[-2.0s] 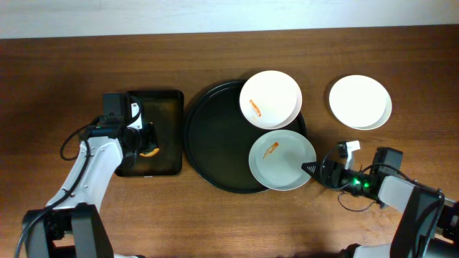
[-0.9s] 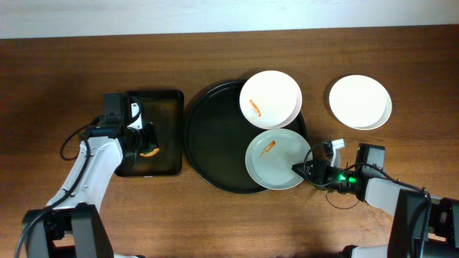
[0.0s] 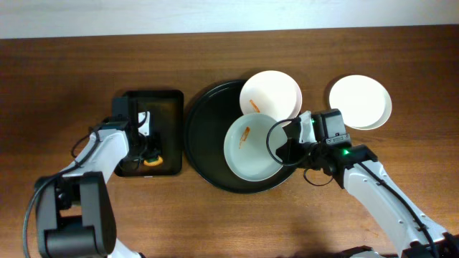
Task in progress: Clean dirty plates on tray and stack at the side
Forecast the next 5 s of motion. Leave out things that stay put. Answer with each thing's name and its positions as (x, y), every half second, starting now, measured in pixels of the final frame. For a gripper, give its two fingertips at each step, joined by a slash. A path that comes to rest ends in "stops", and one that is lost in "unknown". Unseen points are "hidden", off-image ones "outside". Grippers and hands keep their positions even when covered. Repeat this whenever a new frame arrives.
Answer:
pale green plate: (256, 147) (259, 146) (259, 147) (261, 141) (263, 151) (263, 162) stops
yellow and green sponge: (152, 156) (149, 155) (153, 157) (156, 125) (204, 106) (248, 127) (258, 144) (259, 145) (258, 150) (253, 161) (253, 154)
robot's left gripper: (151, 150)/(155, 149) (151, 138)/(153, 138) (151, 160)/(151, 160) (145, 127)/(145, 127) (216, 108)/(216, 108) (243, 125)/(243, 125) (259, 164)/(259, 164) (258, 160)/(258, 160) (256, 143)/(256, 143) (242, 149)/(242, 149) (249, 154)/(249, 154)
robot's right gripper: (279, 153)/(280, 153) (282, 152)/(282, 152) (282, 153)/(283, 153) (294, 139)/(295, 139) (285, 162)/(285, 162) (287, 171)/(288, 171) stops

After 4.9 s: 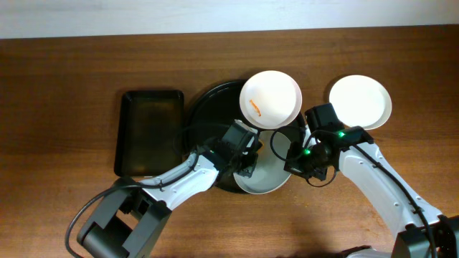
pale green plate: (263, 162) (263, 162) (263, 162) (263, 162) (263, 161) (263, 162) (263, 162) (263, 163) (261, 166) (261, 168) (277, 152)
yellow and green sponge: (253, 156) (254, 143) (255, 137) (248, 122) (260, 129) (258, 127) (256, 126) (254, 125) (250, 133) (246, 122) (243, 126)
robot's left gripper: (248, 158)/(248, 158) (252, 146)/(252, 146) (255, 141)/(255, 141) (250, 123)/(250, 123) (260, 134)/(261, 134) (249, 138)/(249, 138) (249, 125)/(249, 125) (256, 131)/(256, 131) (250, 139)/(250, 139) (245, 128)/(245, 128) (240, 132)/(240, 132)
robot's right gripper: (287, 169)/(288, 170) (287, 169)/(288, 170) (288, 169)/(288, 169) (287, 169)/(288, 169) (287, 169)/(288, 169) (287, 168)/(288, 168) (287, 169)/(288, 169) (288, 169)/(288, 169) (289, 169)/(289, 169) (289, 167)/(289, 167) (305, 142)/(305, 142)

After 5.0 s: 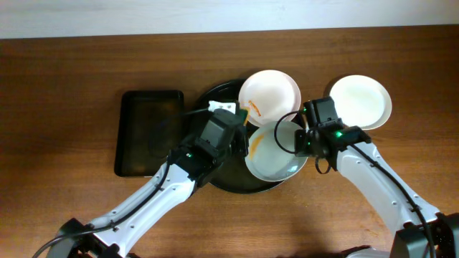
pale green plate: (277, 151) (276, 156) (276, 154) (275, 155) (275, 155) (275, 158) (273, 160) (282, 135) (278, 119) (284, 135) (274, 159)
yellow and green sponge: (242, 124) (257, 151) (261, 158) (260, 130) (259, 120) (259, 128) (256, 129) (189, 117) (174, 127) (175, 132) (177, 134)
robot's left gripper: (240, 130)/(240, 130) (250, 152)/(250, 152) (258, 160)/(258, 160) (257, 133)/(257, 133) (259, 124)/(259, 124) (258, 129)/(258, 129) (251, 134)/(251, 134) (189, 119)/(189, 119) (173, 134)/(173, 134) (176, 139)/(176, 139) (178, 140)/(178, 140)
robot's right gripper: (306, 142)/(307, 142) (302, 151)/(302, 151) (304, 148)/(304, 148) (304, 149)/(304, 149) (304, 149)/(304, 149) (304, 149)/(304, 149) (303, 149)/(304, 149) (309, 121)/(309, 121) (288, 100)/(288, 100) (290, 111)/(290, 111) (304, 159)/(304, 159)

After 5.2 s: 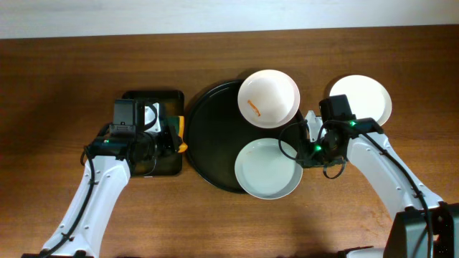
pale green plate: (268, 168) (262, 166) (267, 159) (279, 149) (275, 156) (277, 152) (280, 145) (278, 149) (274, 150) (272, 155) (272, 158)
yellow and green sponge: (177, 134) (177, 134) (179, 134) (220, 147) (257, 160) (266, 154) (266, 140) (267, 120) (264, 127) (245, 132) (219, 131)
robot's left gripper: (178, 140)/(178, 140) (178, 141)/(178, 141) (179, 140)/(179, 140) (228, 146)/(228, 146) (253, 167)/(253, 167) (269, 170)/(269, 170) (260, 150)/(260, 150) (262, 119)/(262, 119) (257, 134)/(257, 134) (249, 146)/(249, 146) (212, 138)/(212, 138)
robot's right gripper: (297, 160)/(308, 160) (280, 183)/(292, 189) (293, 181)/(293, 181) (304, 157)/(304, 157) (305, 157)/(305, 157) (304, 158)/(304, 158) (305, 157)/(305, 157) (304, 158)/(304, 158) (301, 156)/(301, 156) (304, 154)/(304, 154) (308, 158)/(322, 162)

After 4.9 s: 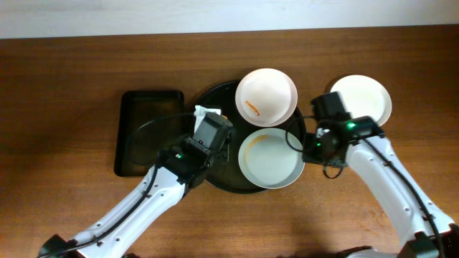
pale green plate: (272, 158) (274, 152) (286, 123) (293, 102) (319, 96) (359, 100) stops
pale pink plate: (266, 97) (266, 97) (266, 97) (266, 97) (266, 97) (266, 97) (266, 97) (288, 86) (260, 109) (250, 116) (249, 115)
yellow and green sponge: (219, 131) (218, 132) (203, 132) (164, 123) (148, 122) (145, 127) (156, 131) (151, 133) (158, 147) (157, 145) (158, 151)
robot's left gripper: (212, 137)/(212, 137) (211, 139)/(211, 139) (194, 139)/(194, 139) (155, 123)/(155, 123) (155, 131)/(155, 131) (150, 133)/(150, 133) (157, 139)/(159, 138) (150, 140)/(151, 140) (139, 148)/(162, 143) (146, 143)/(164, 139) (146, 137)/(159, 134)
robot's right gripper: (307, 155)/(322, 157) (295, 174)/(296, 174) (315, 114)/(315, 114) (281, 113)/(281, 113) (407, 114)/(407, 114) (351, 93)/(371, 102) (281, 92)/(295, 85) (321, 74)/(321, 74) (292, 107)/(292, 107) (283, 114)/(283, 114) (282, 114)/(282, 114)

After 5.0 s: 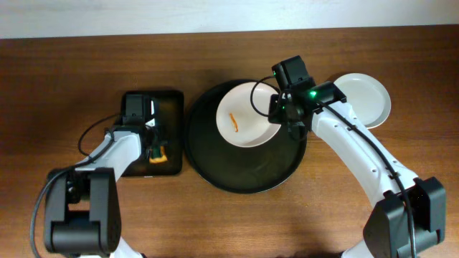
pale pink plate: (249, 115) (250, 118) (250, 118) (255, 123) (258, 128) (264, 136) (267, 149) (268, 153) stops
yellow and green sponge: (158, 151) (161, 140) (152, 152) (148, 149) (152, 127) (184, 127) (228, 130) (250, 149) (256, 154) (259, 142) (261, 130)
robot's left gripper: (146, 137)/(159, 134) (152, 155)/(152, 155) (132, 145)/(162, 140) (148, 136)/(148, 136) (145, 126)/(145, 126) (214, 105)/(214, 105) (240, 123)/(240, 123) (251, 145)/(251, 145) (260, 153)/(260, 153) (257, 134)/(257, 134) (249, 82)/(249, 82)
robot's right gripper: (282, 114)/(282, 114) (283, 116)/(283, 116) (282, 115)/(282, 115) (288, 118)/(288, 118) (289, 122)/(289, 122) (297, 142)/(297, 142) (297, 159)/(297, 159) (301, 164)/(301, 164) stops

